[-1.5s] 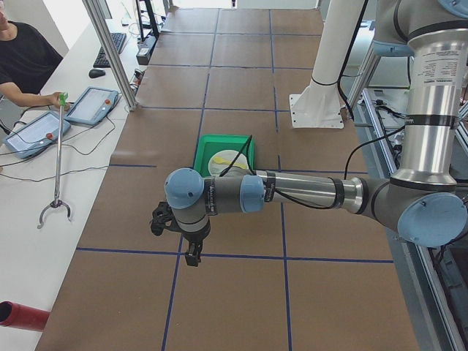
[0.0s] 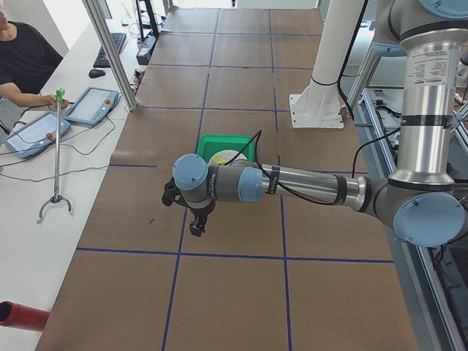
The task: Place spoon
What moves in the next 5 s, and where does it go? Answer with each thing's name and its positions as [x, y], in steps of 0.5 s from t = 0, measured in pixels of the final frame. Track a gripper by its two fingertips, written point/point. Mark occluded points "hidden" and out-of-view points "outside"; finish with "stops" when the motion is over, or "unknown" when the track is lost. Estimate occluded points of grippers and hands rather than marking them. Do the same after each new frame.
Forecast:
yellow plastic spoon: [230, 163] [230, 163] [230, 163] [230, 163] [230, 163] [230, 163] [230, 163] [230, 160] [230, 155] [230, 151] [230, 148]
black robot gripper: [196, 236]/[197, 233] [201, 213]/[202, 209] [205, 189]/[206, 185] [210, 169]/[211, 166] [216, 167]/[217, 164] [219, 167]/[220, 164] [222, 167]/[223, 164] [225, 163]/[226, 160] [228, 159]/[228, 155] [230, 154]/[230, 151] [231, 150]/[231, 147]

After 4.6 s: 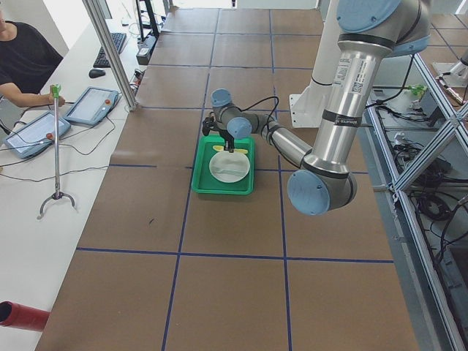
black robot gripper: [231, 152]/[231, 149] [232, 149]/[232, 146] [230, 147]/[230, 144] [225, 146]/[225, 142] [212, 153]/[213, 149] [185, 175]/[186, 172] [178, 222]/[179, 218] [175, 260]/[177, 256] [181, 266]/[182, 261] [186, 272]/[187, 267] [191, 276]/[192, 272]

